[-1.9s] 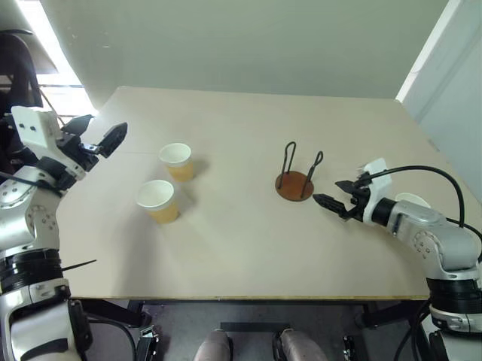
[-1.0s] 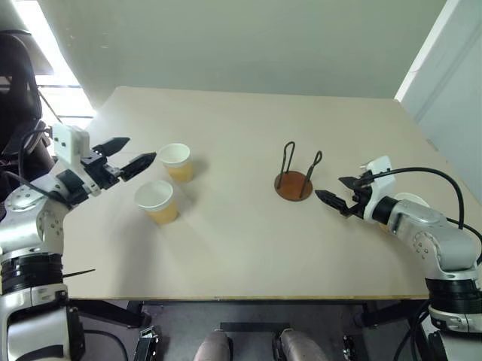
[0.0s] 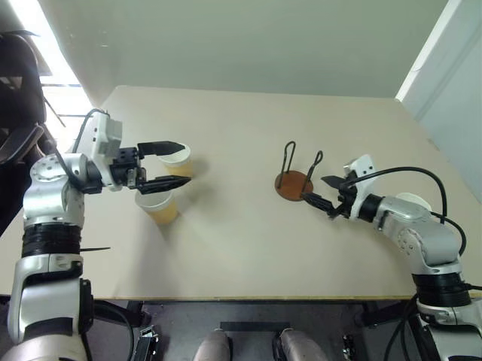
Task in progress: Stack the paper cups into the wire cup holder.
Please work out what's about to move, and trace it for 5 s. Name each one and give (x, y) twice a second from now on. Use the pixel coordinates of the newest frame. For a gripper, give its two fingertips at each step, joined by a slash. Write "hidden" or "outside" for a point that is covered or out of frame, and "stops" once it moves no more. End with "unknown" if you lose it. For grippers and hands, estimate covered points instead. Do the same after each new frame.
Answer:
wire cup holder with wooden base: (297, 176) (296, 175) (295, 175) (293, 175) (290, 177) (274, 189) (270, 203) stops
left gripper: (185, 147)/(191, 178) (186, 146)/(192, 178) (187, 146)/(193, 177) (187, 145)/(193, 176) (188, 144)/(193, 176) (188, 144)/(193, 176) (187, 145)/(192, 177) (187, 145)/(192, 177) (188, 149)/(192, 180) (197, 171)/(194, 205) (202, 173)/(198, 207)
right gripper: (321, 178)/(300, 194) (314, 178)/(294, 193) (308, 177)/(287, 193) (299, 181)/(287, 190) (293, 186)/(289, 189) (280, 196)/(277, 200) (279, 210)/(276, 214) (282, 206)/(280, 210) (281, 208)/(279, 211) (281, 209)/(279, 213) (291, 204)/(289, 219)

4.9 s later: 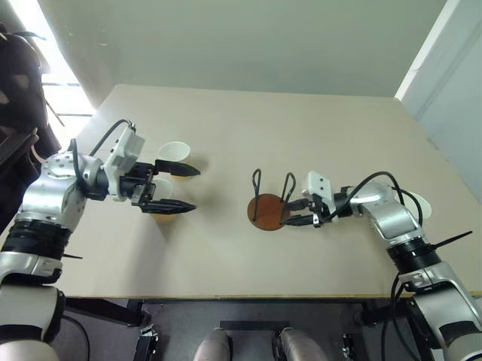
left gripper: (201, 173)/(197, 207) (205, 174)/(200, 207) (192, 162)/(192, 193) (174, 155)/(176, 187) (169, 148)/(172, 180) (166, 145)/(168, 176) (162, 145)/(164, 177) (158, 142)/(160, 173) (159, 146)/(162, 174) (169, 149)/(172, 174) (168, 151)/(168, 173)
right gripper: (283, 207)/(281, 223) (322, 190)/(321, 203) (319, 184)/(318, 197) (316, 182)/(315, 195) (317, 183)/(316, 196) (314, 178)/(313, 191) (308, 170)/(307, 184) (309, 171)/(307, 185) (310, 172)/(309, 187) stops

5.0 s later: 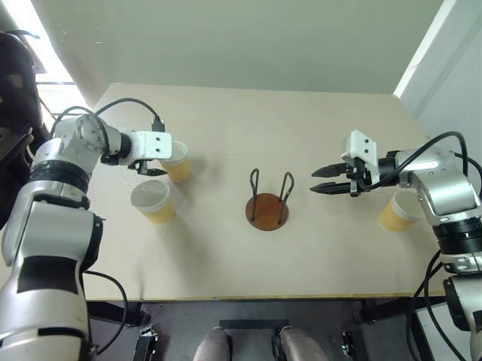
wire cup holder with wooden base: (270, 203) (270, 203) (270, 203) (270, 203) (270, 203) (271, 202) (274, 201) (278, 201) stops
yellow and white paper cup: (174, 161) (168, 154) (178, 135) (199, 137) (216, 144) (236, 139) (257, 133) (270, 141) (282, 148) (285, 159) (282, 169)
yellow and white paper cup: (404, 211) (404, 211) (404, 211) (404, 211) (406, 211) (408, 210) (411, 210) (416, 212) (419, 213) stops
yellow and white paper cup: (155, 201) (155, 201) (155, 201) (153, 201) (155, 200) (158, 199) (161, 198) (167, 197) (171, 196) stops
left gripper: (168, 151)/(168, 173) (165, 155)/(165, 163) (174, 141)/(174, 147) (192, 143)/(193, 148) (207, 148)/(209, 153) (226, 143)/(228, 148) (247, 135)/(248, 142) (260, 141)/(260, 149) (273, 146)/(272, 154) (276, 156)/(275, 164) (273, 165)/(272, 173)
right gripper: (311, 175)/(310, 189) (311, 175)/(310, 189) (313, 177)/(312, 191) (318, 170)/(317, 184) (317, 162)/(317, 177) (319, 157)/(318, 172) (324, 155)/(323, 170) (326, 149)/(325, 165) (329, 144)/(328, 160) stops

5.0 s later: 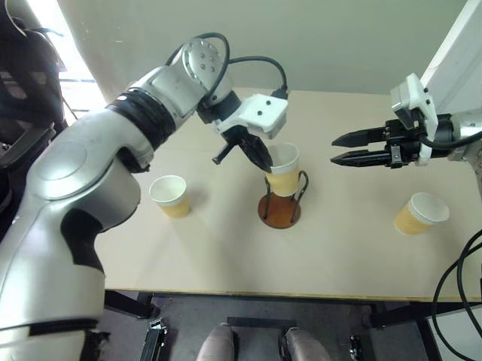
yellow and white paper cup: (282, 169) (284, 188) (285, 196) stops
yellow and white paper cup: (421, 214) (422, 214) (423, 215) (422, 213) (420, 212) (420, 212) (420, 212) (420, 212) (420, 212) (416, 210) (399, 196)
left gripper: (273, 165)/(272, 173) (290, 150)/(273, 176) (275, 125)/(263, 159) (273, 120)/(266, 155) (281, 128)/(271, 164) (278, 134)/(268, 169) (278, 136)/(267, 170) (277, 137)/(267, 171) (275, 136)/(265, 171) (262, 143)/(253, 178) (245, 150)/(236, 185)
right gripper: (331, 144)/(330, 160) (332, 145)/(330, 161) (343, 163)/(341, 178) (371, 189)/(371, 205) (392, 194)/(393, 210) (410, 196)/(412, 212) (423, 203)/(426, 218) (426, 209)/(428, 224) (423, 213)/(424, 228) (421, 212)/(418, 223) (406, 198)/(401, 207)

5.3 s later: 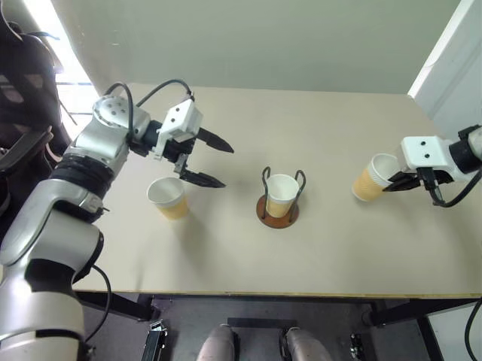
yellow and white paper cup: (377, 178) (354, 152) (325, 149) (303, 154) (290, 164) (283, 170) (282, 167) (284, 174) (284, 184) (281, 191) (279, 192)
left gripper: (234, 152)/(226, 186) (231, 157)/(223, 190) (233, 160)/(225, 193) (231, 159)/(223, 191) (231, 153)/(225, 186) (227, 152)/(222, 185) (227, 154)/(222, 187) (228, 154)/(222, 187) (227, 153)/(221, 186) (213, 152)/(208, 185) (180, 154)/(173, 186)
right gripper: (387, 180)/(382, 190) (365, 156)/(359, 167) (335, 153)/(329, 165) (314, 157)/(309, 169) (301, 166)/(297, 178) (293, 172)/(291, 184) (291, 171)/(290, 181) (294, 179)/(295, 189) (290, 177)/(297, 193) (291, 151)/(298, 175) (303, 114)/(300, 140)

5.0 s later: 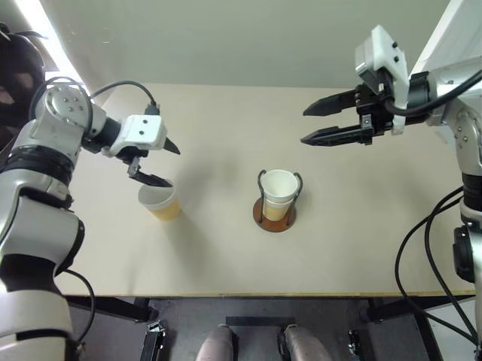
yellow and white paper cup: (161, 199) (160, 199) (158, 199) (158, 199) (158, 199) (159, 200) (160, 200) (172, 176) (200, 150) (235, 139) (252, 137)
left gripper: (180, 154)/(173, 186) (169, 161)/(154, 194) (157, 173)/(133, 206) (157, 184)/(130, 215) (157, 194)/(130, 224) (160, 199)/(135, 228) (163, 202)/(140, 231) (171, 183)/(164, 193) (197, 160)/(194, 167) (231, 150)/(228, 157) (248, 147)/(245, 155)
right gripper: (303, 114)/(300, 140) (312, 119)/(310, 144) (321, 123)/(319, 148) (319, 126)/(319, 152) (316, 125)/(316, 150) (315, 125)/(315, 151) (314, 126)/(315, 151) (314, 127)/(315, 153) (315, 133)/(316, 158) (330, 143)/(331, 167) (351, 165)/(353, 188)

